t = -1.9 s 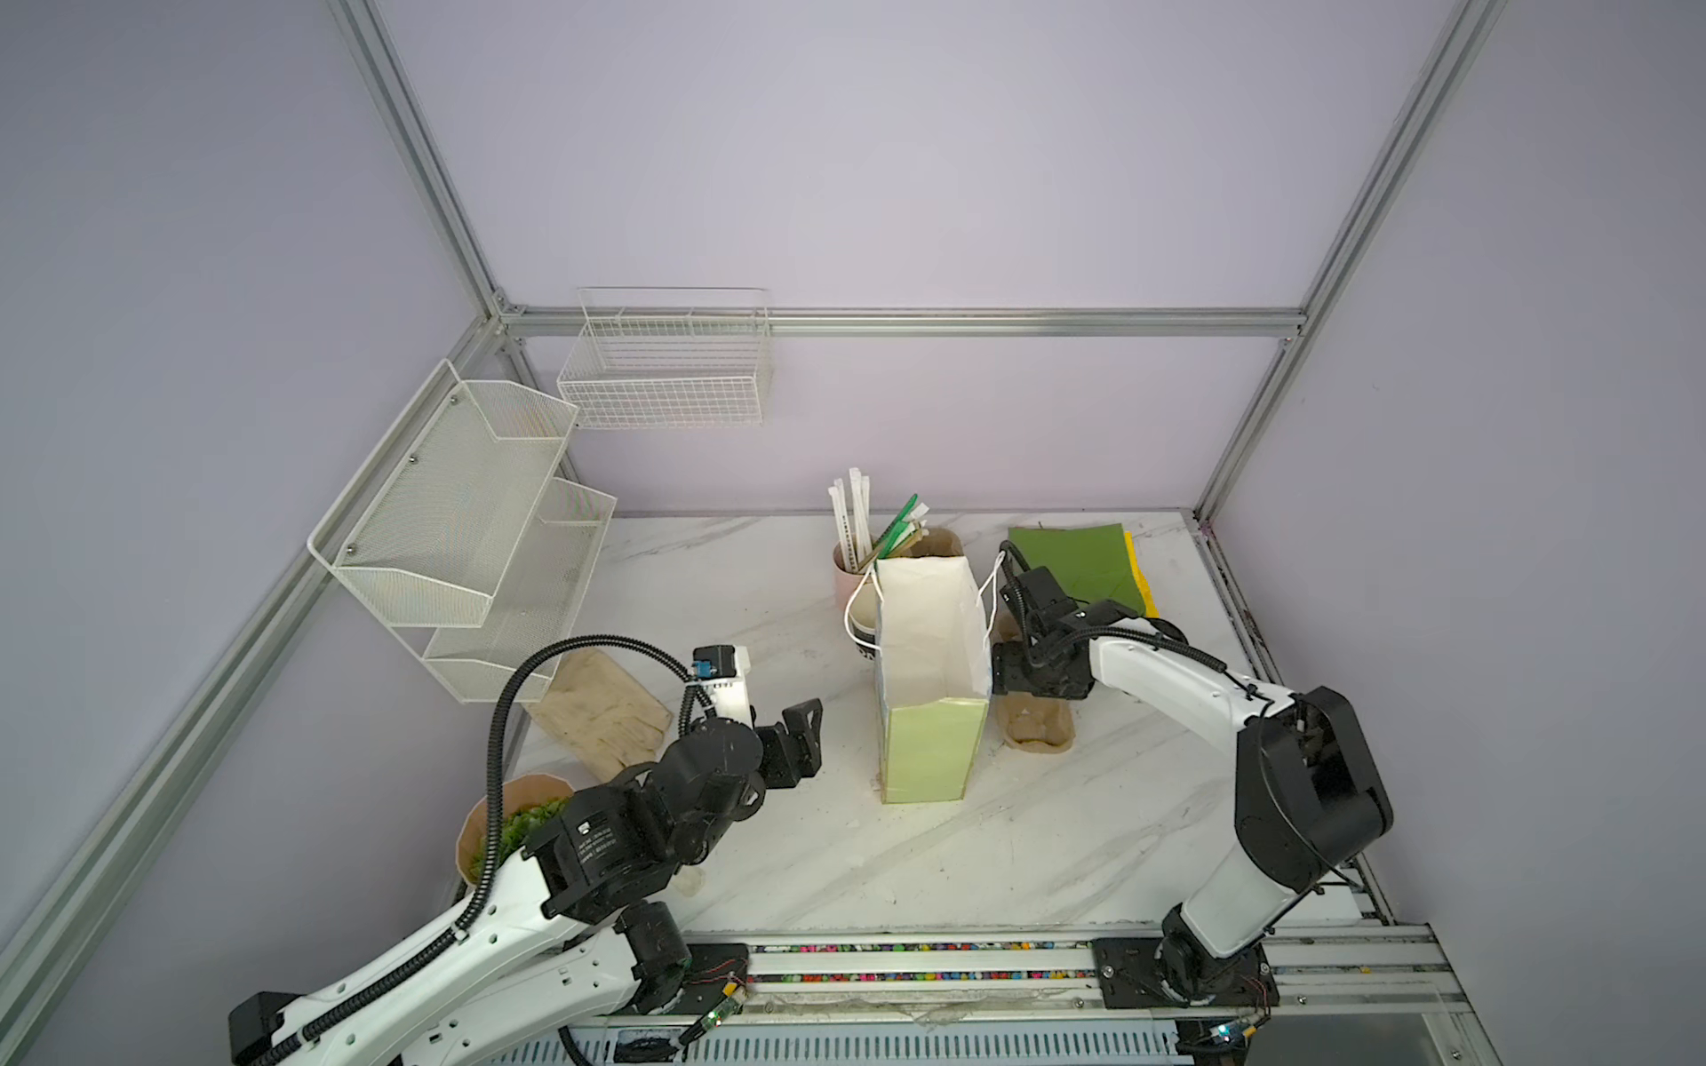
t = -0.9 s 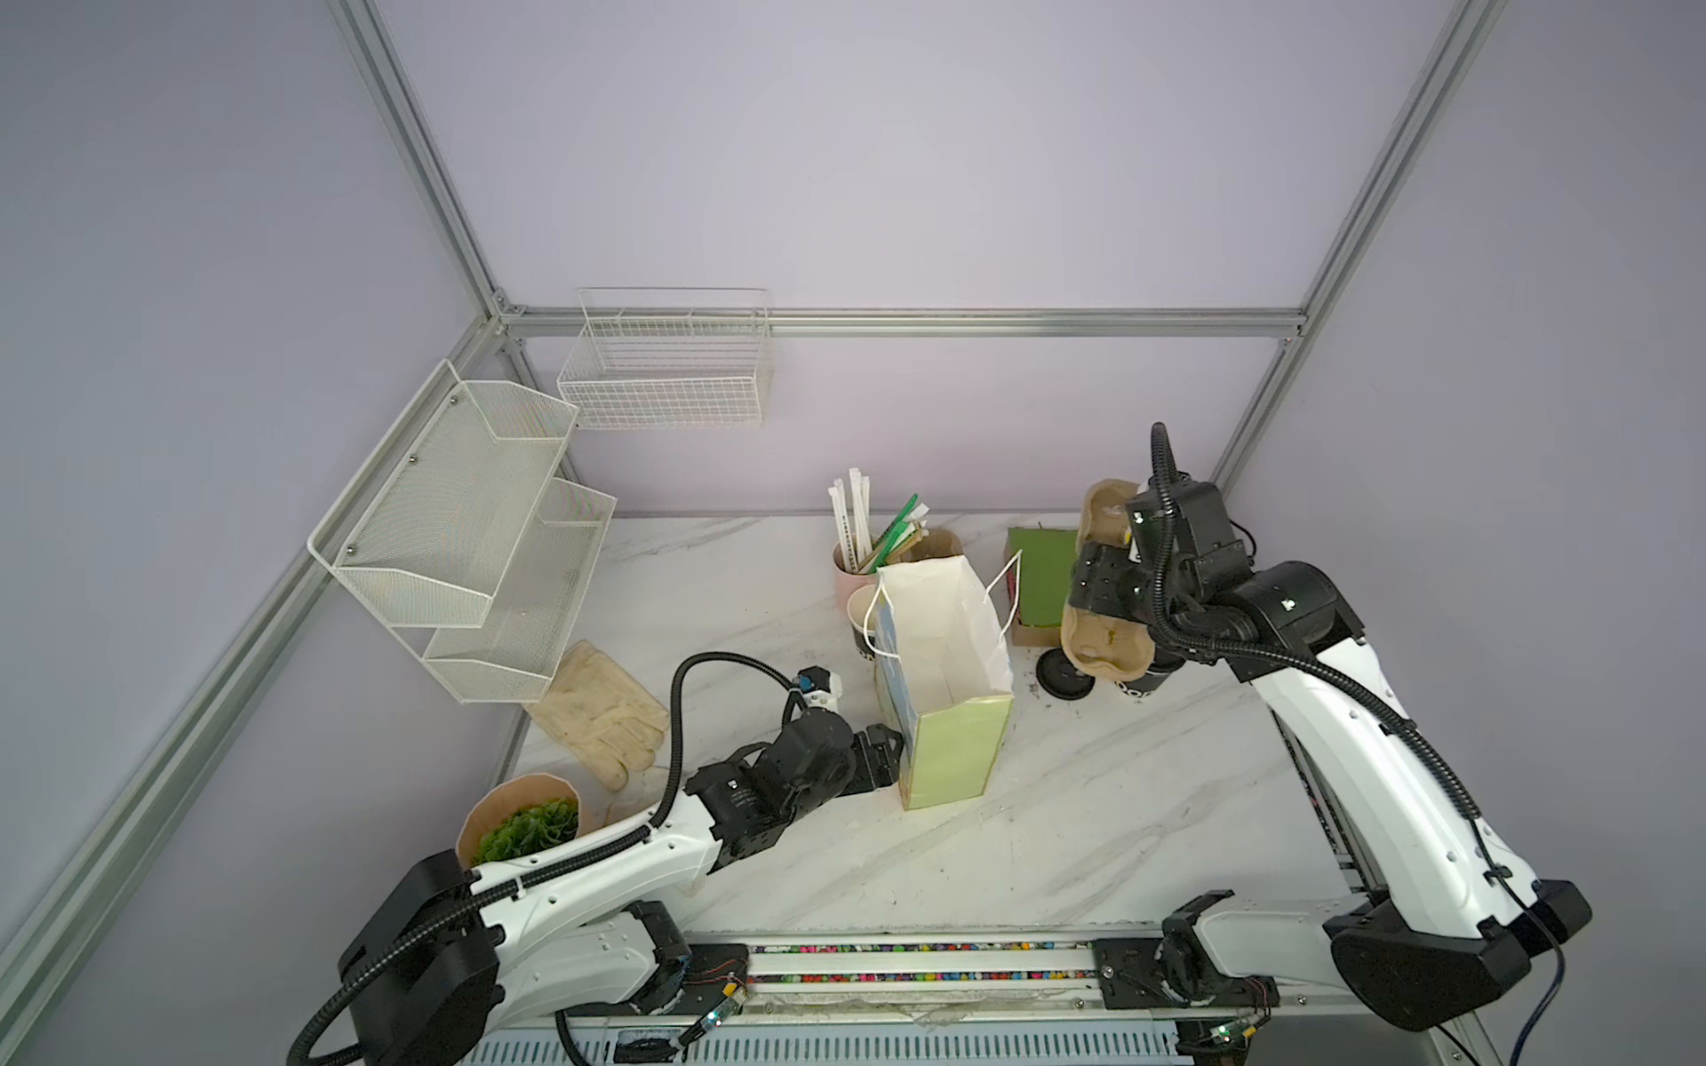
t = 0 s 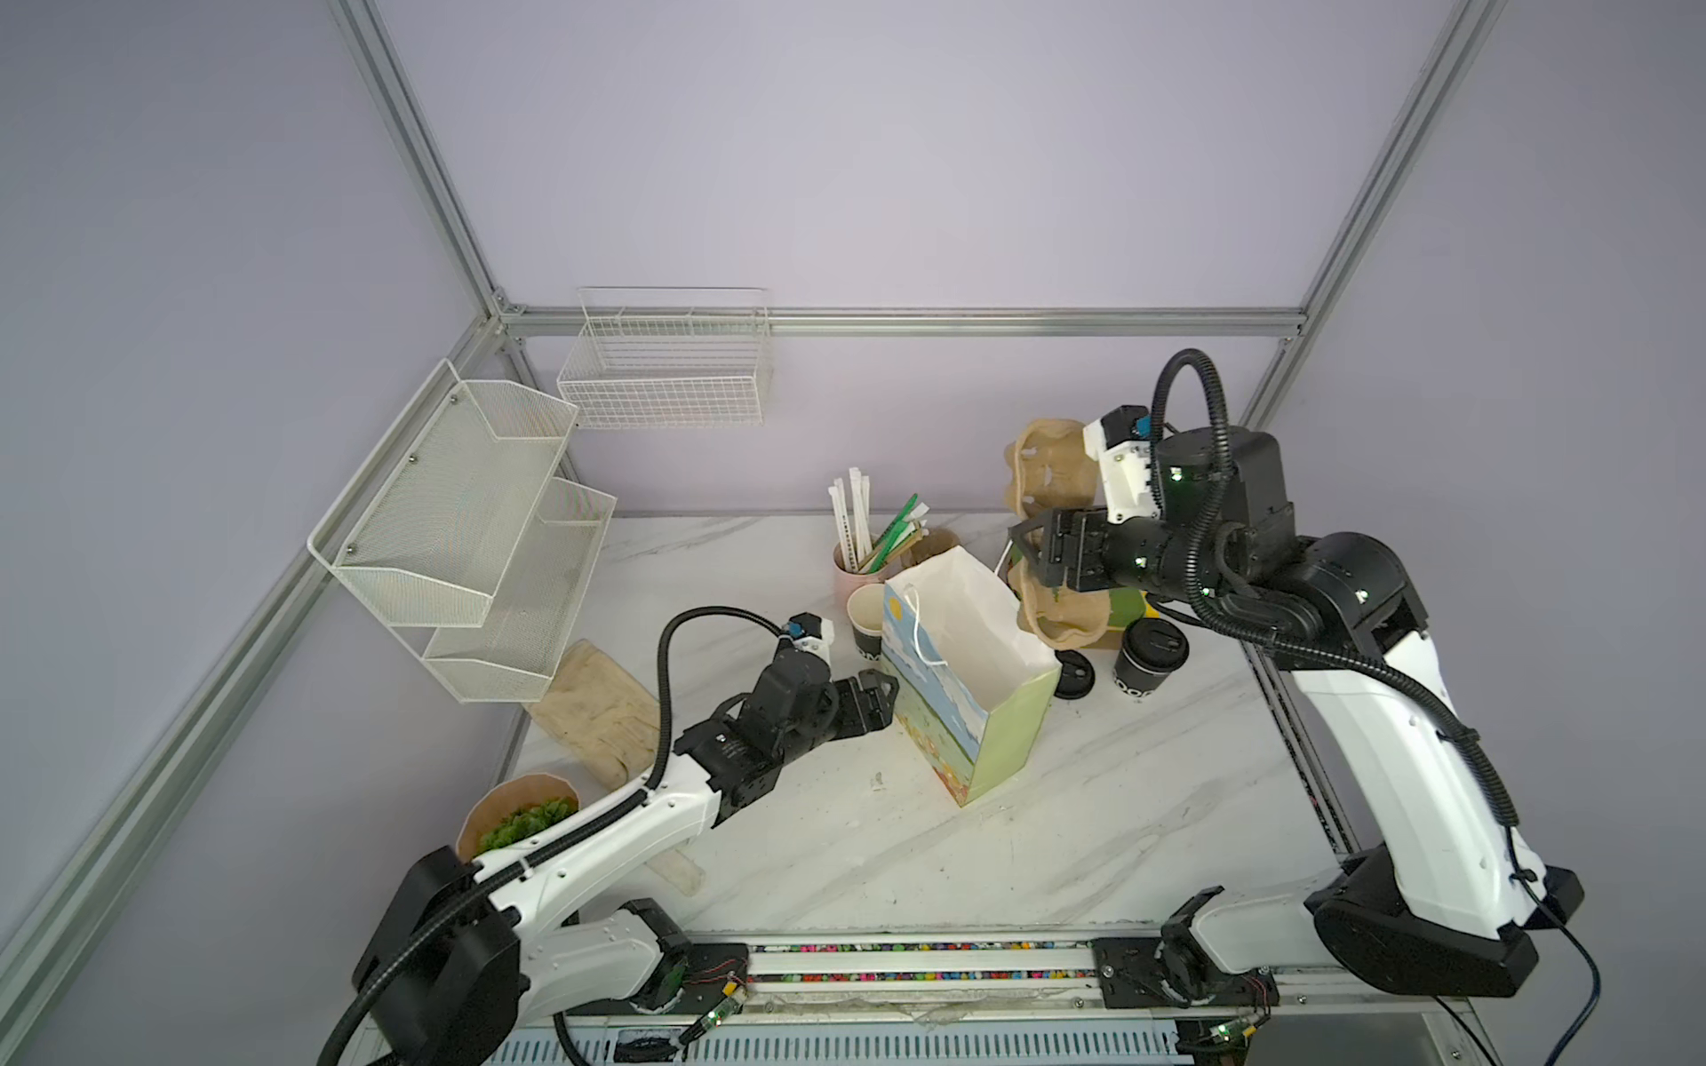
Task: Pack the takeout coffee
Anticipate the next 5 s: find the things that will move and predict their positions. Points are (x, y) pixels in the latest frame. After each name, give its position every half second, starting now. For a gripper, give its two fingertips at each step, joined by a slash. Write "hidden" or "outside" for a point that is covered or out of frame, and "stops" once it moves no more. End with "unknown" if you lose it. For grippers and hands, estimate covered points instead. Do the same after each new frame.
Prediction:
brown pulp cup carrier: (1058, 533) (981, 568) (978, 608) (977, 618) (971, 613) (973, 636) (976, 645) (976, 661) (975, 677) (973, 690) hidden
robot's left gripper: (847, 695)/(897, 685) (754, 653)/(819, 651) (727, 653)/(797, 658) stops
robot's right gripper: (1010, 536)/(1067, 531) (939, 578)/(997, 561) (944, 612)/(1000, 590) (942, 619)/(997, 597) (932, 617)/(986, 595) (938, 643)/(991, 622) (944, 651)/(997, 631) (947, 671)/(998, 649) (948, 691)/(998, 669) stops

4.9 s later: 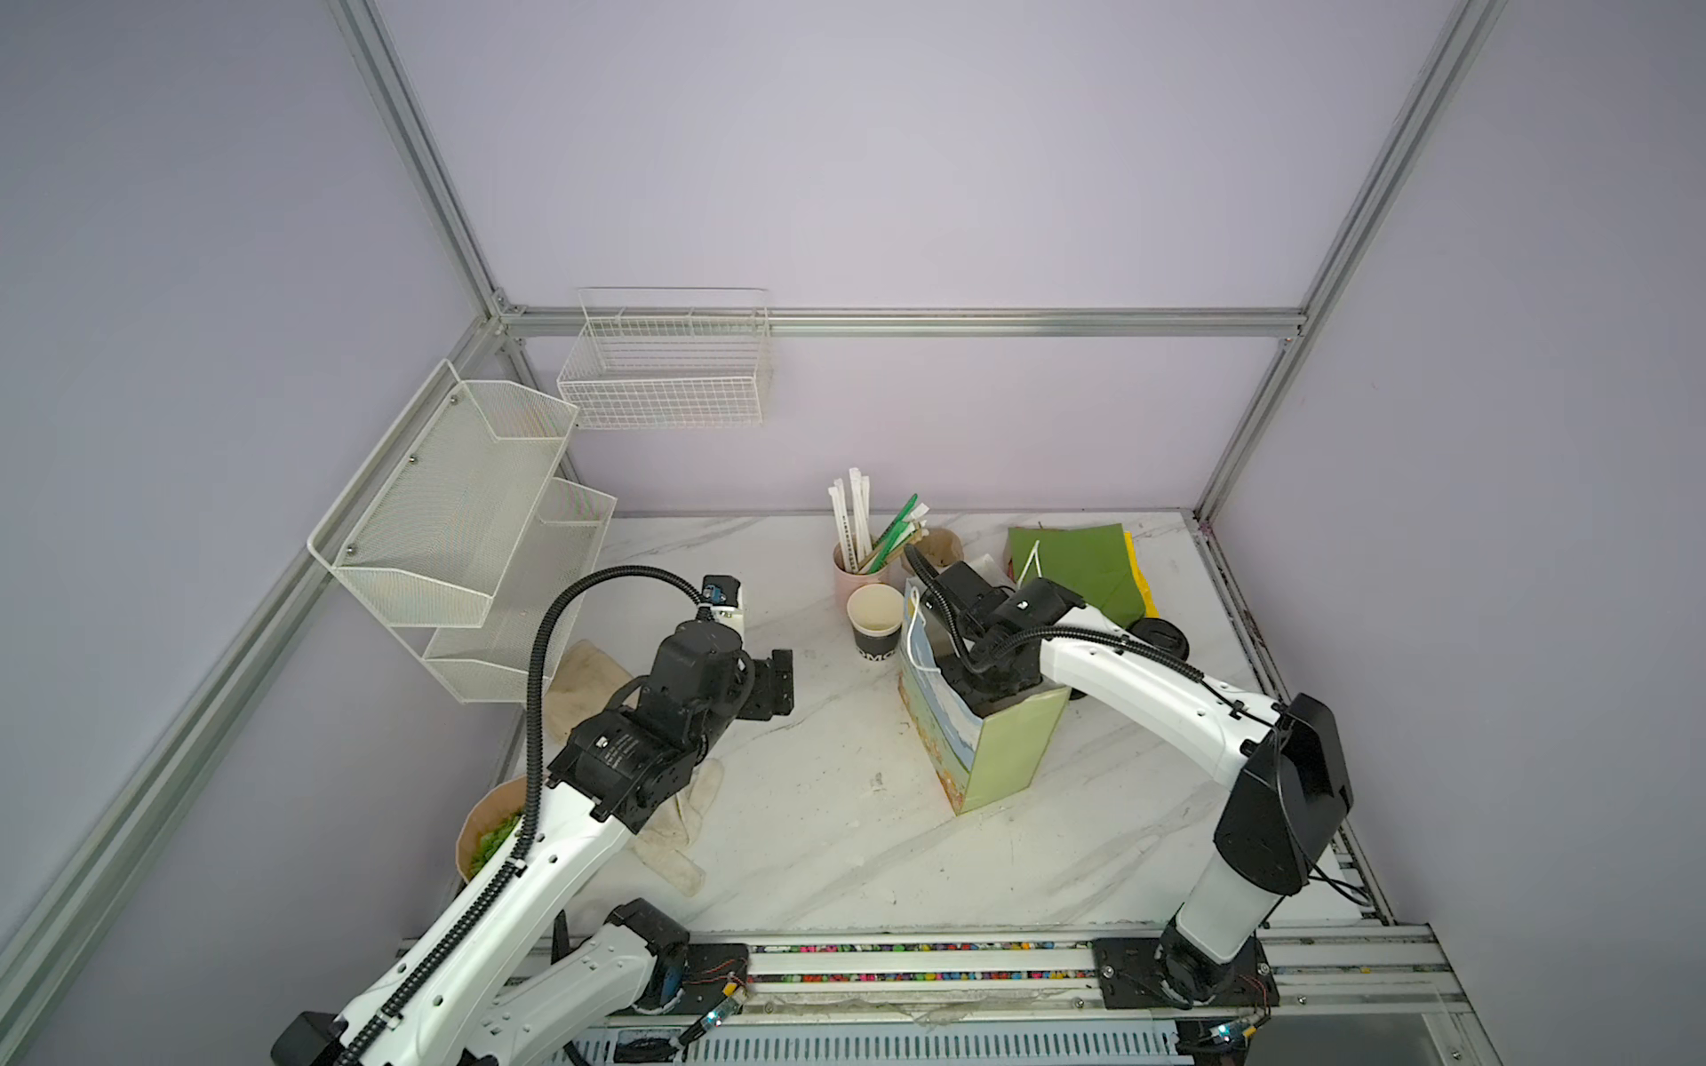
robot's left gripper: (720, 650)/(790, 655) (721, 651)/(791, 656) (721, 651)/(792, 656) (720, 651)/(791, 656) (718, 649)/(789, 655) (715, 645)/(792, 651) (722, 625)/(795, 625) (755, 608)/(824, 605) (755, 587)/(825, 585) stops
robot's right gripper: (944, 700)/(1000, 679) (939, 689)/(1002, 668) (936, 683)/(1001, 663) (932, 661)/(997, 643) (931, 638)/(986, 624) (932, 578)/(1003, 564) (1034, 500)/(1118, 512) (1065, 530)/(1145, 554) (1097, 585)/(1171, 621) (1134, 600)/(1202, 637) (1129, 616)/(1193, 649)

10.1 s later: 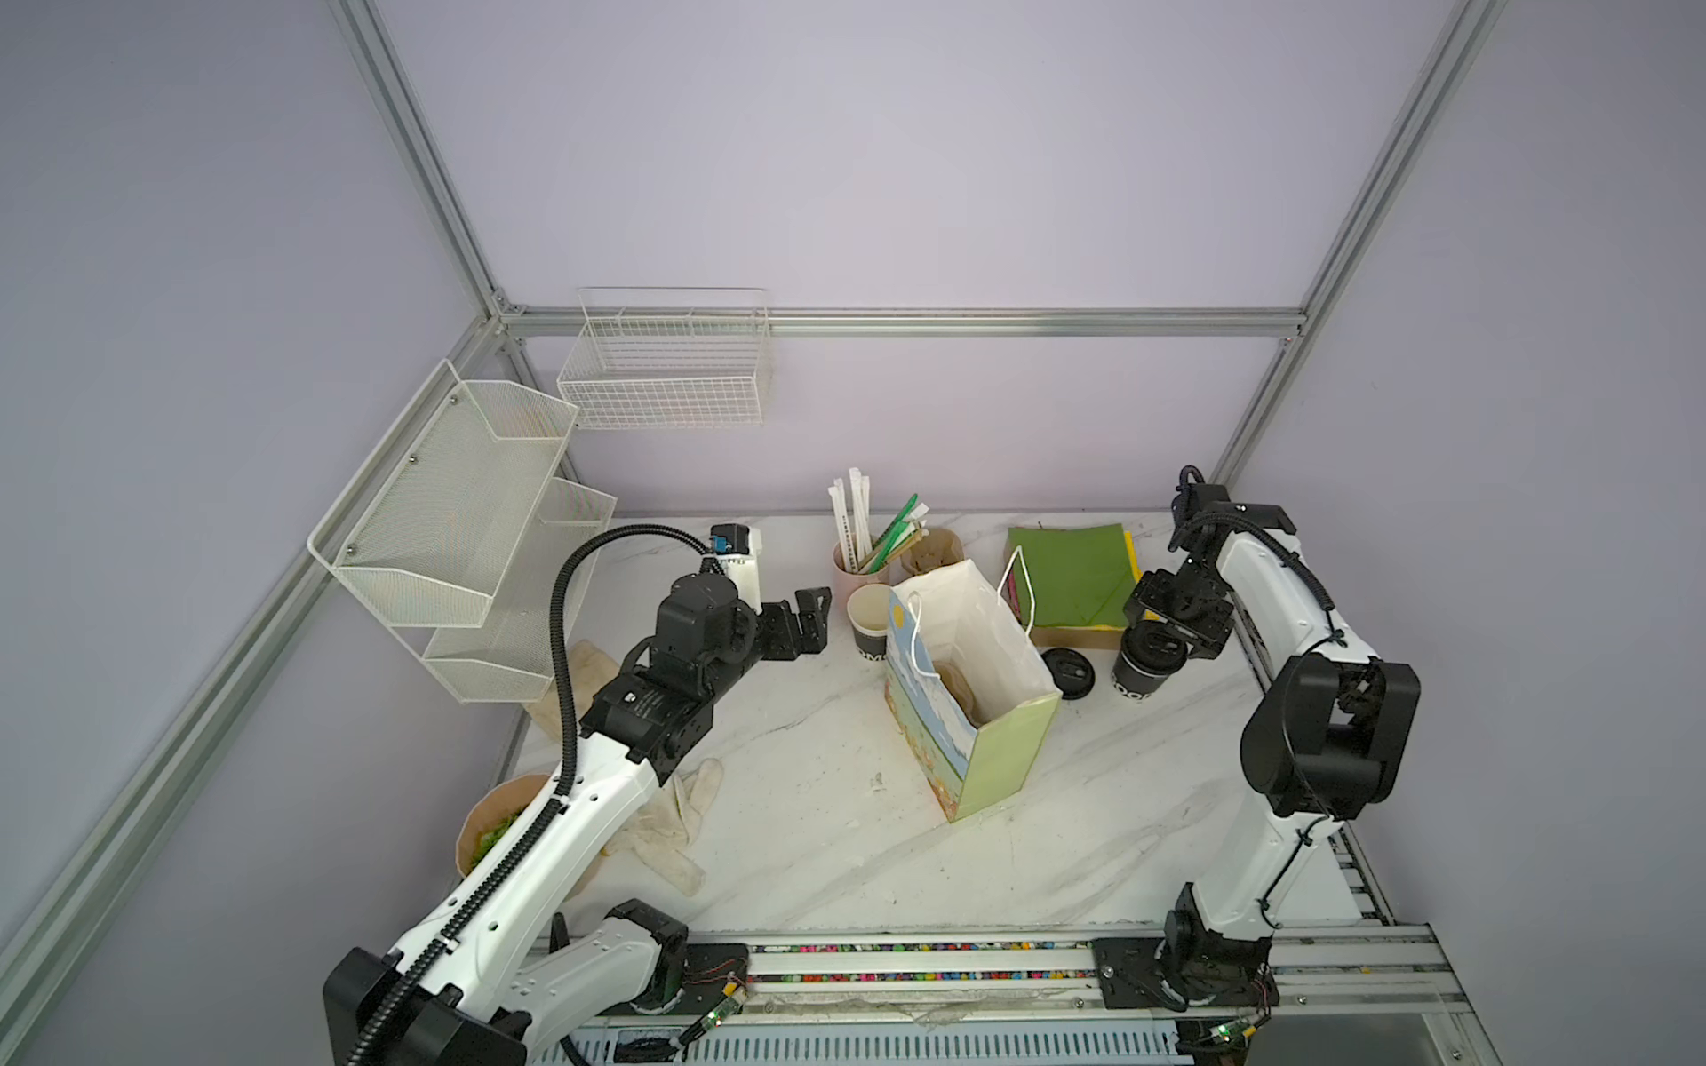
black lidded coffee cup: (1149, 658) (1149, 658) (1149, 658) (1149, 658) (1149, 669) (1119, 728) (1121, 740) stops
robot's right gripper: (1136, 624)/(1189, 654) (1134, 625)/(1188, 655) (1133, 626)/(1186, 655) (1136, 629)/(1184, 656) (1133, 641)/(1182, 667) (1100, 697)/(1155, 719) (1101, 718)/(1162, 741) stops

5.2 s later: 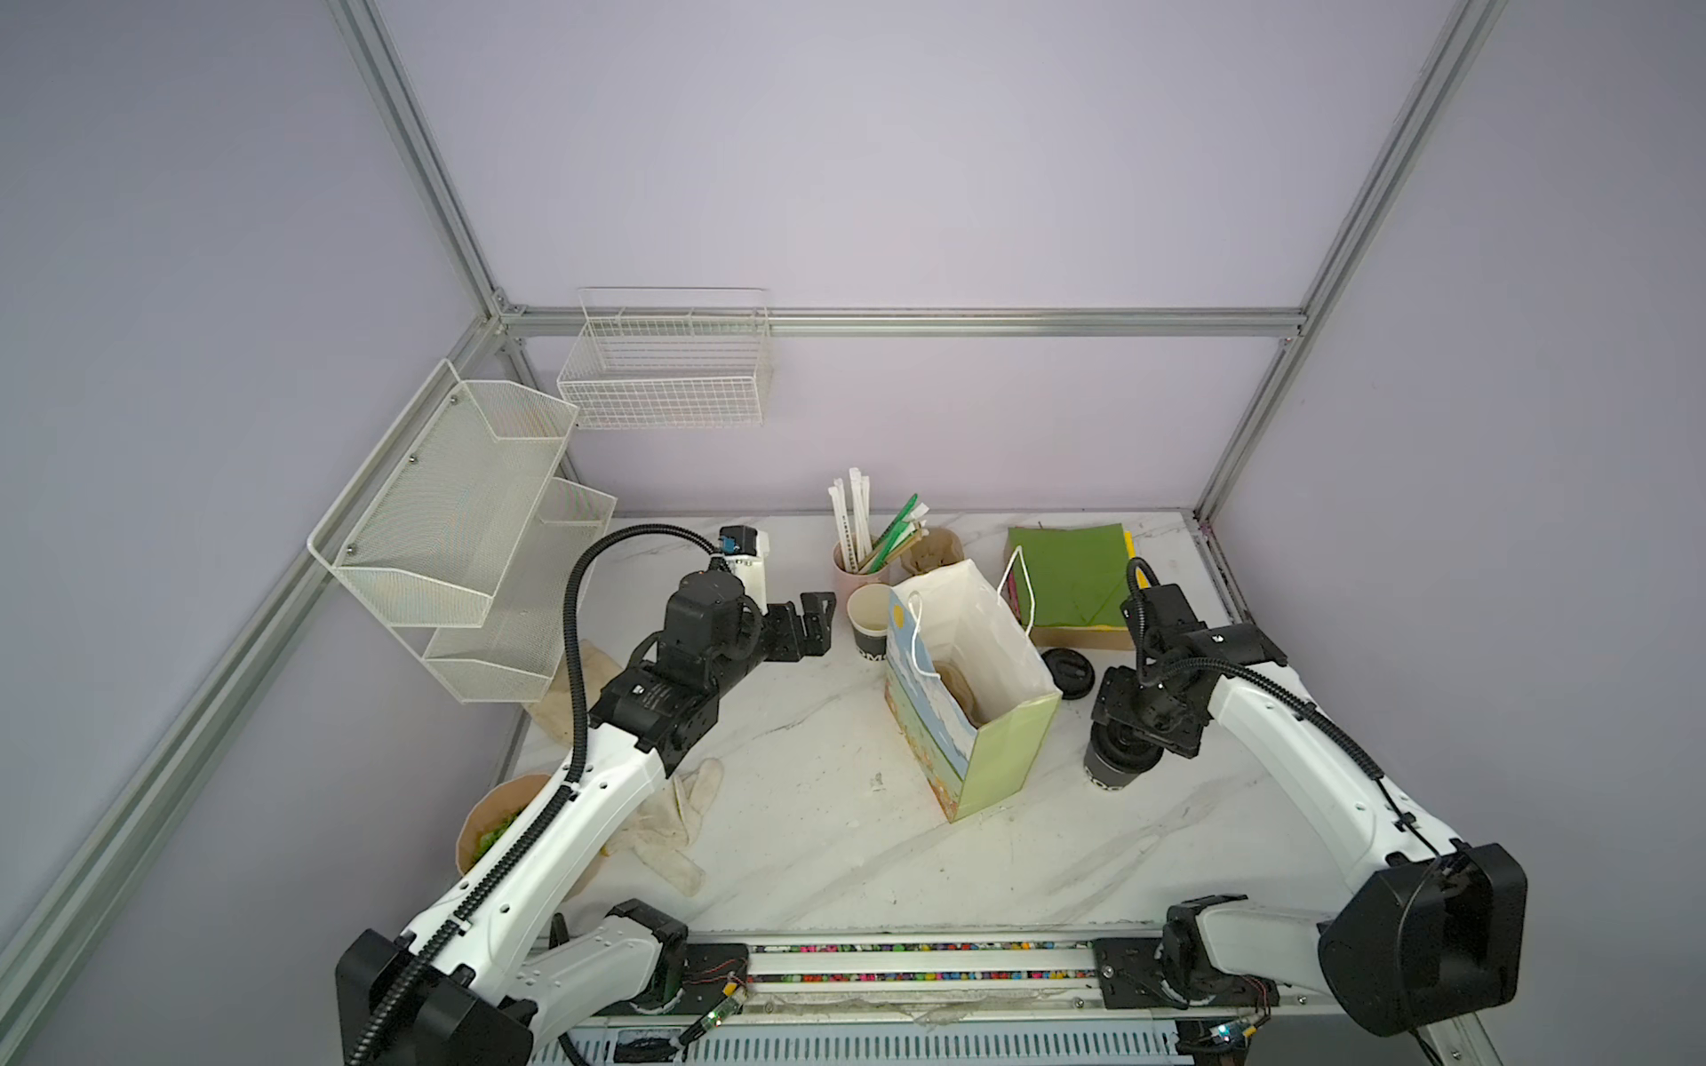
black lidded coffee cup: (1122, 749) (1131, 733) (1144, 694) (1152, 639) (1145, 587) (1123, 543) (1065, 546) (1035, 584) (1005, 622) (980, 655) (976, 667)
robot's right gripper: (1103, 716)/(1158, 739) (1107, 711)/(1161, 733) (1128, 656)/(1183, 677) (1139, 621)/(1196, 643) (1158, 563)/(1214, 585) (1140, 527)/(1193, 541) (1064, 525)/(1116, 531) (986, 567)/(1042, 561) (960, 611)/(1019, 600) (959, 651)/(1017, 636) (951, 680)/(1006, 663)

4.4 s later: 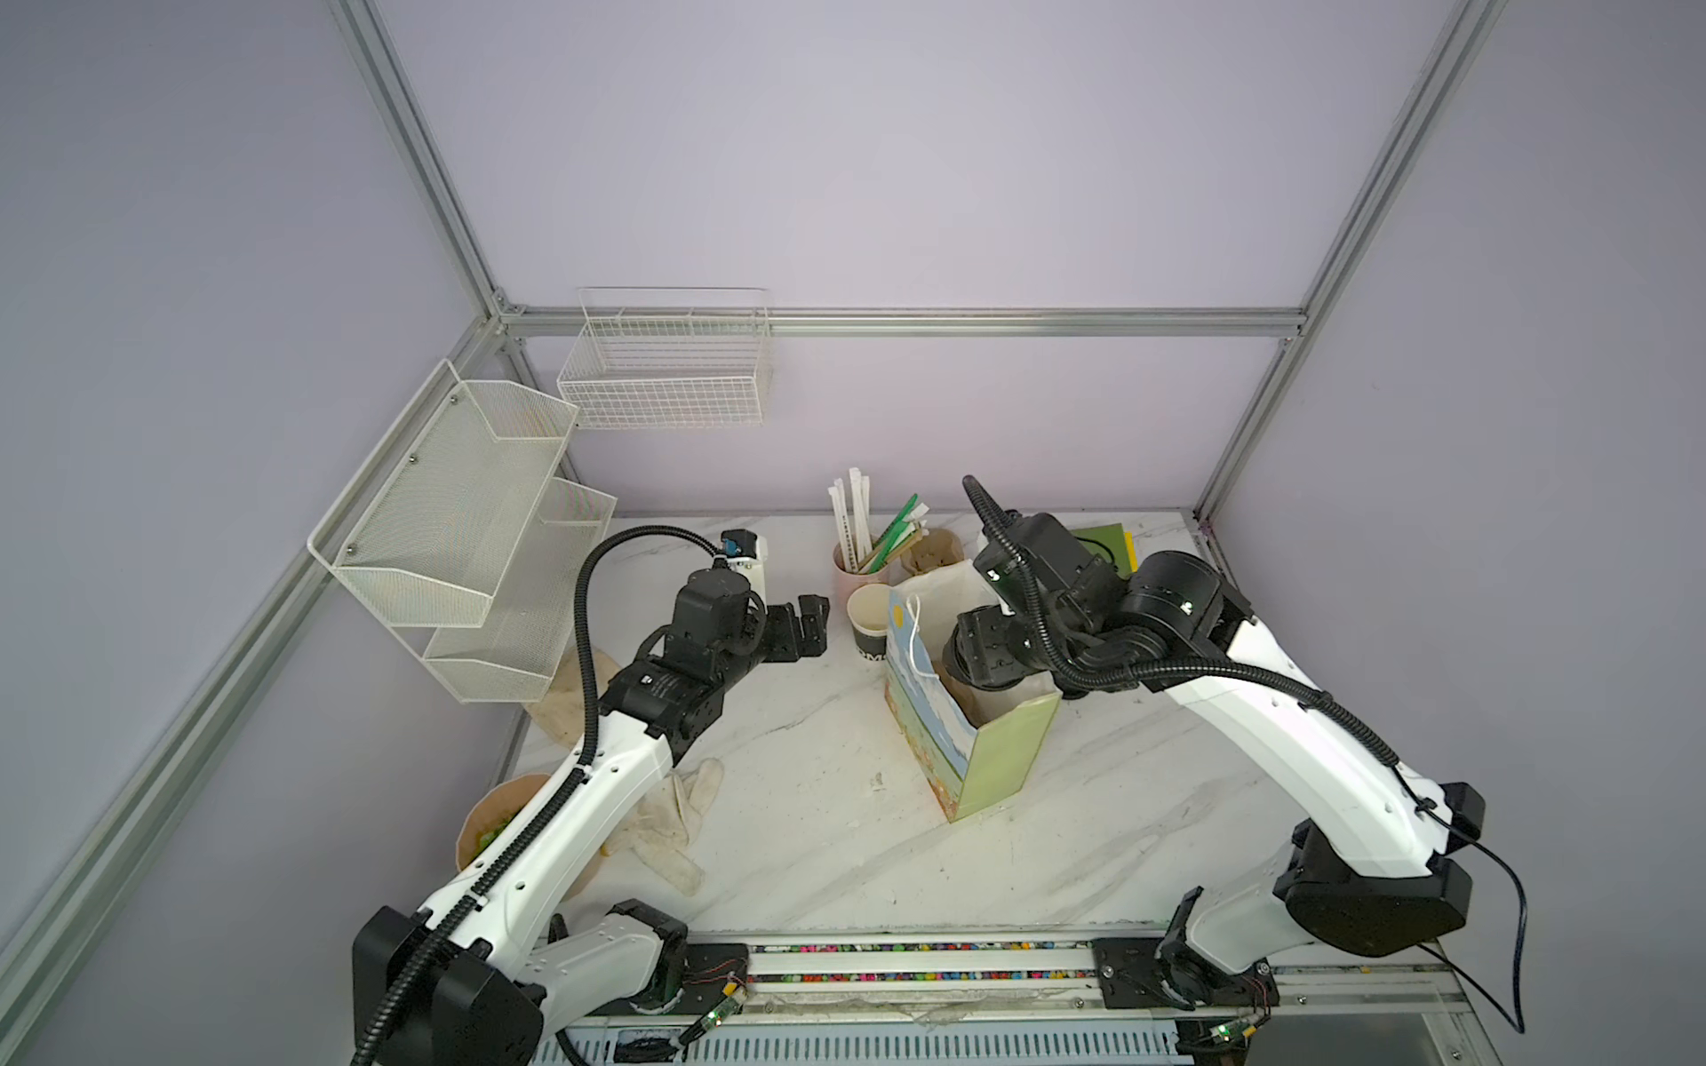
black lidded coffee cup: (981, 653) (977, 665) (973, 677) (973, 681) (973, 689) (973, 697) hidden hidden hidden hidden hidden
robot's right gripper: (960, 645)/(1018, 631) (953, 677)/(1008, 660) (959, 689)/(1013, 673) (957, 689)/(1010, 673) (959, 704)/(1010, 689) stops

